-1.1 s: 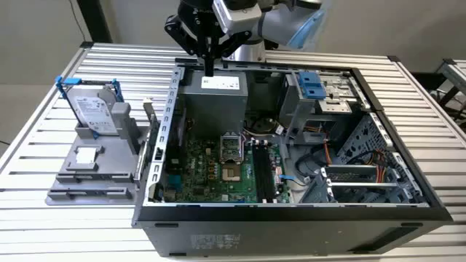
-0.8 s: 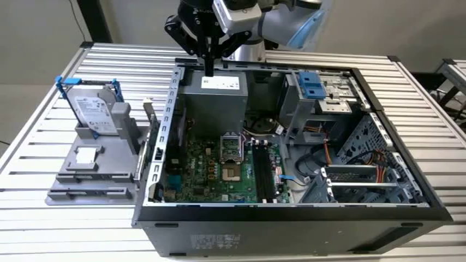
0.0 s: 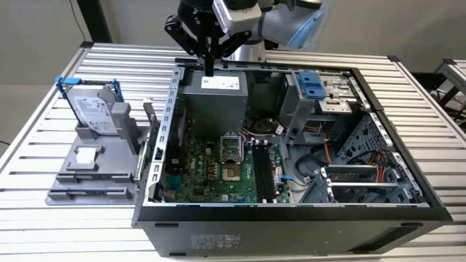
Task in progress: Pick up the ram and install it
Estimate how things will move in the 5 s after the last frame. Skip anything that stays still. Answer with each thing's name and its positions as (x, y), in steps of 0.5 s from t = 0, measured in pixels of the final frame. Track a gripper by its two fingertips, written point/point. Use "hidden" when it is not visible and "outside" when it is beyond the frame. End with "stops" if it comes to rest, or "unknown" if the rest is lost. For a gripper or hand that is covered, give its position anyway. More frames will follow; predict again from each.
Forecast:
gripper: (211, 74)/(211, 74) (209, 74)/(209, 74) (205, 74)/(205, 74) (200, 73)/(200, 73) (193, 73)/(193, 73) (188, 73)/(188, 73) (181, 73)/(181, 73) (173, 72)/(173, 72) (166, 72)/(166, 72) (158, 72)/(158, 72) (152, 72)/(152, 72)

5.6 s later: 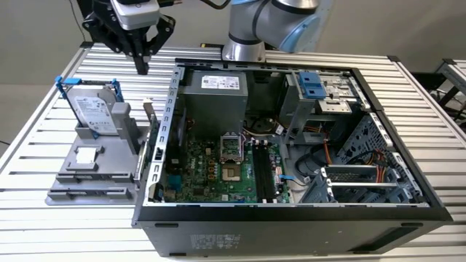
gripper: (145, 71)/(145, 71) (137, 71)/(137, 71) (130, 71)/(130, 71) (122, 71)/(122, 71) (113, 70)/(113, 70) (104, 70)/(104, 70) (95, 70)/(95, 70) (88, 69)/(88, 69) (82, 69)/(82, 69) (79, 69)/(79, 69) (77, 69)/(77, 69)

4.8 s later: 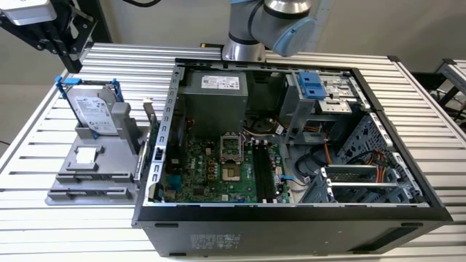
gripper: (77, 69)/(77, 69) (77, 69)/(77, 69) (75, 72)/(75, 72) (72, 77)/(72, 77) (69, 81)/(69, 81) (65, 84)/(65, 84) (61, 88)/(61, 88) (58, 93)/(58, 93) (57, 96)/(57, 96) (55, 99)/(55, 99) (53, 102)/(53, 102)

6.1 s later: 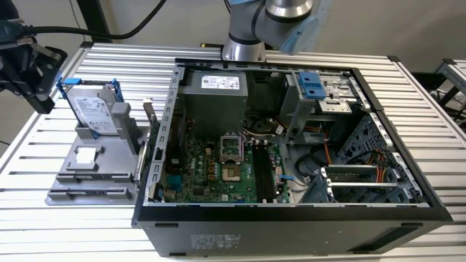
gripper: (48, 109)/(48, 109) (45, 113)/(45, 113) (43, 115)/(43, 115) stops

